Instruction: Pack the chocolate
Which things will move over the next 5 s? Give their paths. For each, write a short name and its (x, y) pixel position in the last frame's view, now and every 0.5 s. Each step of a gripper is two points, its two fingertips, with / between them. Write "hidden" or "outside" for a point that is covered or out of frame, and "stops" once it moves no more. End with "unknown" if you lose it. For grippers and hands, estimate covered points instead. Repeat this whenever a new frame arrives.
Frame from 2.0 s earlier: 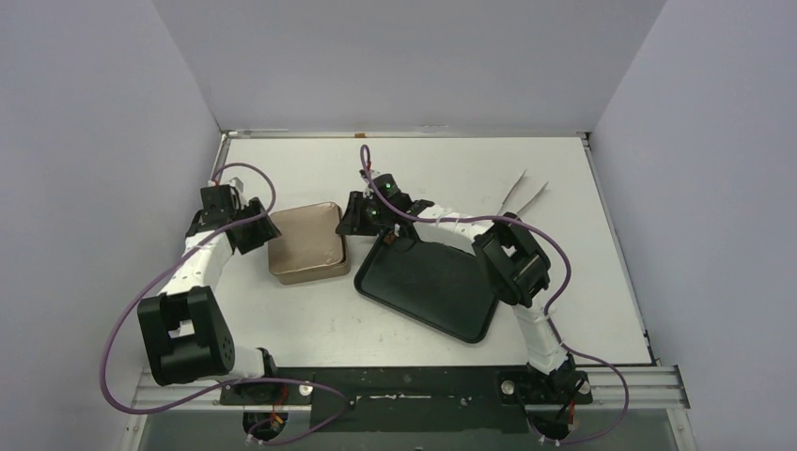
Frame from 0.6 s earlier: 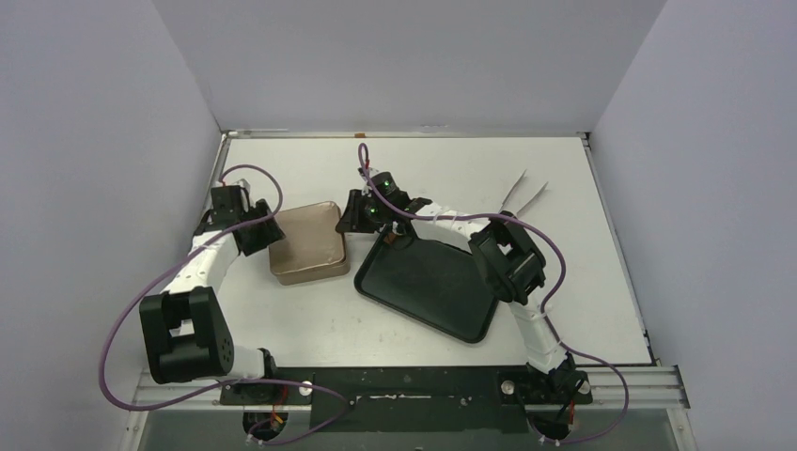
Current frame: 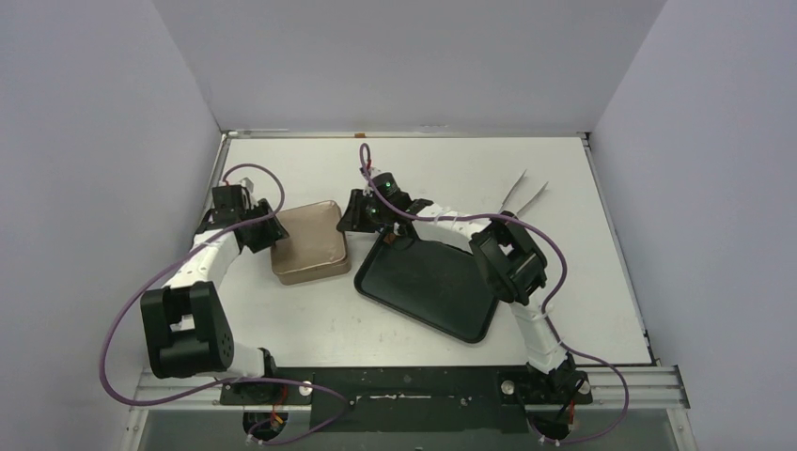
left gripper: (288, 237)/(284, 228) (293, 232)/(288, 224) (289, 237)/(284, 228) (287, 239)/(283, 231) (288, 237)/(284, 229) (288, 233)/(284, 227) (297, 233)/(292, 224) (299, 232)/(294, 224) (301, 228)/(296, 221) (299, 233)/(294, 224) (292, 227)/(288, 221)

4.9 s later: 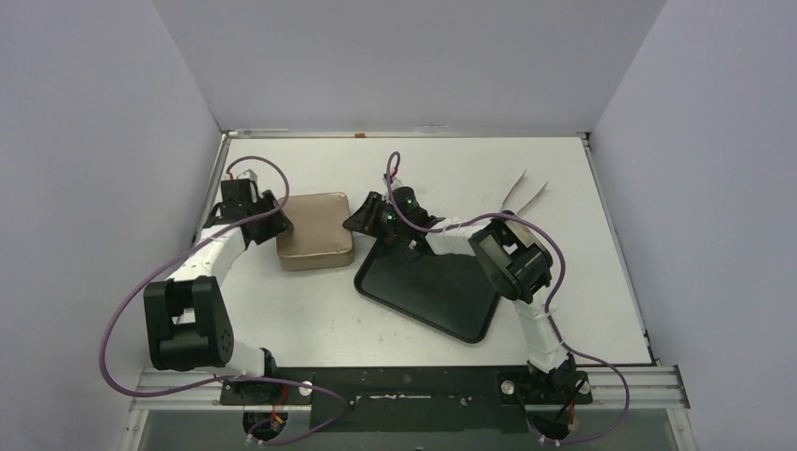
right gripper: (342, 225)/(346, 219) (340, 228)/(344, 221) (337, 228)/(341, 222) (339, 224)/(342, 217) (337, 224)/(340, 218) (336, 224)/(340, 218) (337, 225)/(341, 218) (334, 225)/(338, 219) (334, 225)/(337, 219) (333, 222)/(336, 216) (325, 223)/(330, 216)

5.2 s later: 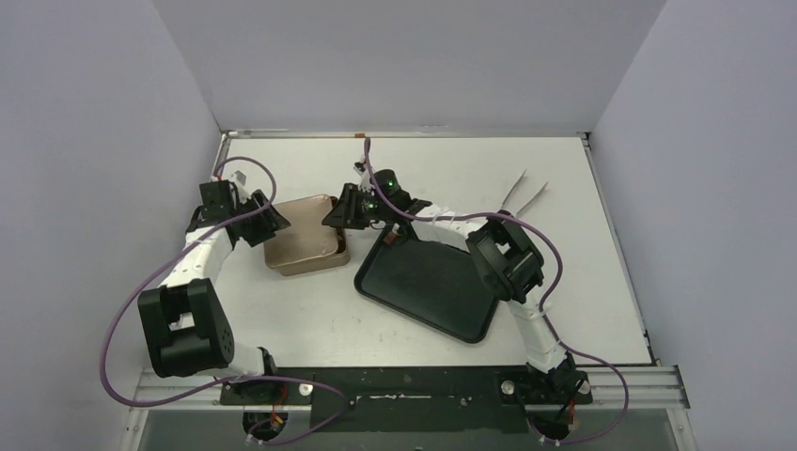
left gripper: (289, 225)/(284, 218) (282, 229)/(278, 222) (277, 234)/(273, 228) (275, 237)/(272, 230) (273, 234)/(270, 228) (273, 230)/(269, 225) (275, 228)/(272, 223) (278, 228)/(275, 222) (280, 232)/(276, 226) stops
right gripper: (321, 224)/(326, 217) (324, 219)/(328, 212) (327, 218)/(330, 211) (329, 222)/(332, 216) (331, 221)/(334, 215) stops

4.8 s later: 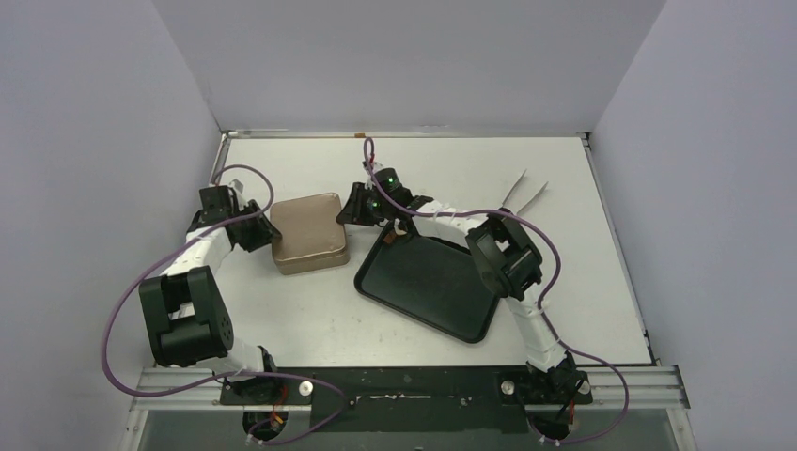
left gripper: (281, 237)/(276, 229) (285, 238)/(280, 230) (289, 239)/(284, 231) (291, 240)/(286, 232) (288, 244)/(283, 235) (293, 254)/(288, 245) (287, 252)/(284, 246) (278, 211)/(274, 204) (287, 211)/(284, 205) (286, 201)/(282, 196) (300, 180)/(298, 169)
right gripper: (336, 222)/(339, 216) (337, 221)/(341, 214) (339, 222)/(343, 216) (340, 223)/(344, 217) (341, 226)/(344, 221) (341, 234)/(345, 228) (341, 237)/(345, 230) (351, 230)/(353, 224) (337, 202)/(340, 197) (346, 205)/(349, 198) (385, 203)/(388, 192)

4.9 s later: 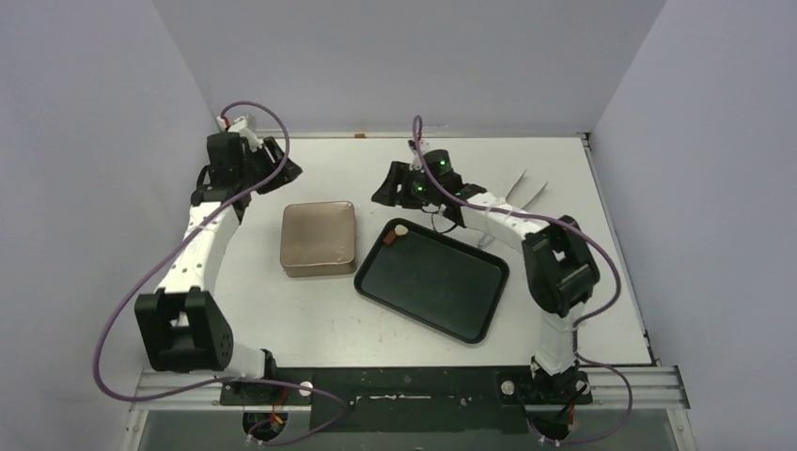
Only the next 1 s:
left gripper: (301, 172)/(296, 164) (296, 214)/(307, 189) (304, 239)/(320, 213)
right gripper: (371, 201)/(376, 193) (446, 212)/(438, 189) (457, 232)/(448, 209)

